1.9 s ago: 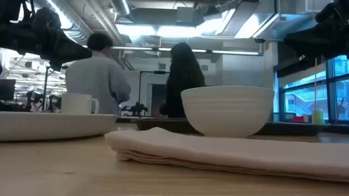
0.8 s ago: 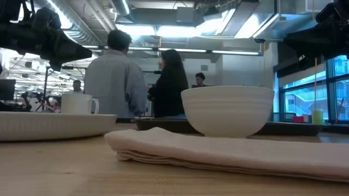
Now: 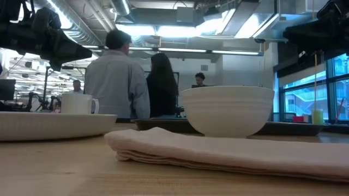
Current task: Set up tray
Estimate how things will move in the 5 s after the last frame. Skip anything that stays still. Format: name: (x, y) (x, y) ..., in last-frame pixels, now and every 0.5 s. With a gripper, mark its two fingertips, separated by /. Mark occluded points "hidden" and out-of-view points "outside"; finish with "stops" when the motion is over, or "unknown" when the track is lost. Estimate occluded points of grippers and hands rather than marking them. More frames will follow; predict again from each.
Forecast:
robot's left gripper: (92, 56)/(92, 55) (92, 56)/(92, 55) (92, 55)/(92, 54) (92, 55)/(93, 53) (93, 34)/(93, 20) (88, 21)/(94, 14) (72, 40)/(78, 40) (78, 72)/(83, 75) (76, 90)/(82, 93) (80, 95)/(85, 97) (81, 99)/(82, 100)
robot's right gripper: (285, 31)/(283, 34) (276, 41)/(275, 44) (276, 41)/(275, 45) (276, 42)/(275, 45) (276, 42)/(275, 45) (275, 45)/(275, 48) (275, 45)/(275, 48) (275, 44)/(275, 47) (275, 44)/(275, 47) (275, 44)/(275, 47) (275, 47)/(275, 50)

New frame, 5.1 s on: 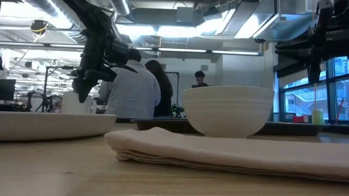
white mug: (77, 107) (114, 85) (153, 79) (167, 98) (167, 105) (166, 108) (164, 111) stops
robot's left gripper: (81, 100)/(81, 100) (111, 79)/(111, 79) (146, 71)/(146, 71) (155, 95)/(155, 95) (153, 104)/(153, 104) (154, 105)/(151, 105) (155, 104)/(149, 105) (165, 86)/(160, 88) (163, 42)/(161, 42) (109, 6)/outside (65, 71)/(65, 66)

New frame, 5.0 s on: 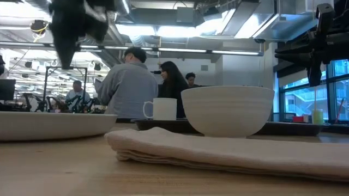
white plate: (45, 126) (45, 126) (45, 126) (45, 126) (47, 125) (73, 104) (144, 30) (193, 45) (209, 99) (213, 111) (218, 115)
robot's left gripper: (65, 71)/(65, 66) (51, 108)/(55, 109) (48, 118)/(51, 119) (50, 118)/(52, 118) (55, 118)/(55, 118) (66, 100)/(66, 100) (128, 36)/(128, 36) (178, 45)/(178, 45) (191, 90)/(191, 90) (198, 106)/(198, 106) (200, 108)/(200, 108)

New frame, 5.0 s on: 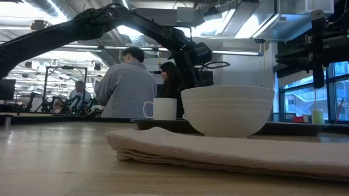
white plate: (218, 115) (217, 119) (216, 120) (216, 120) (216, 120) (216, 120) (216, 120) (216, 120) (216, 120) (206, 119) (198, 119)
robot's left gripper: (200, 108)/(200, 108) (198, 112)/(198, 113) (195, 113)/(196, 114) (194, 103)/(195, 103) (199, 56)/(200, 55) outside outside (147, 9)/(147, 9) stops
robot's right gripper: (275, 56)/(276, 59) (275, 56)/(276, 59) (275, 56)/(276, 59) (275, 56)/(276, 59) (275, 54)/(275, 57) (277, 40)/(277, 40) (264, 72)/(264, 72) (258, 105)/(259, 105) (252, 122)/(253, 122) (239, 121)/(239, 121) (231, 117)/(231, 117)

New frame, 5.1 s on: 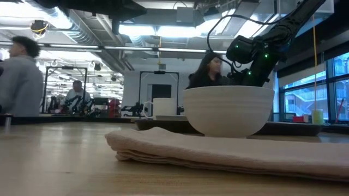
white bowl: (228, 111) (228, 111) (228, 111) (228, 111) (229, 111) (226, 97) (194, 50) (194, 75) (195, 100) (195, 109) (195, 109)
robot's left gripper: (147, 11)/(147, 11) (147, 13)/(147, 11) (146, 19)/(147, 16) (146, 21)/(146, 18) (145, 24)/(146, 21) stops
robot's right gripper: (229, 115)/(230, 115) (202, 63)/(203, 66) (214, 45)/(217, 59) (235, 71)/(243, 78) (241, 109)/(249, 111) (241, 99)/(242, 99) (205, 66)/(205, 66) (205, 105)/(205, 105) (207, 108)/(207, 108) (208, 109)/(211, 109) (207, 108)/(213, 110)

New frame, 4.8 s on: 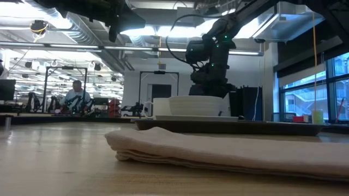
folded pink cloth napkin: (239, 155) (239, 155) (239, 155) (239, 155) (239, 155) (239, 155) (239, 155) (238, 155) (234, 155) (228, 154) (225, 154)
robot's left gripper: (145, 26)/(145, 23) (145, 26)/(145, 23) (145, 26)/(145, 23) (145, 25)/(145, 22) (145, 22)/(145, 20) (146, 18)/(145, 15) (146, 18)/(145, 15) (145, 21)/(145, 18) (143, 26)/(143, 23) stops
robot's right gripper: (208, 109)/(212, 110) (206, 108)/(214, 110) (202, 81)/(210, 84) (195, 24)/(197, 38) (250, 54)/(246, 66) (289, 117)/(275, 121) (295, 146)/(280, 140) (273, 130)/(255, 129) outside/(265, 188) (253, 190)/(250, 186) (252, 128)/(252, 128)

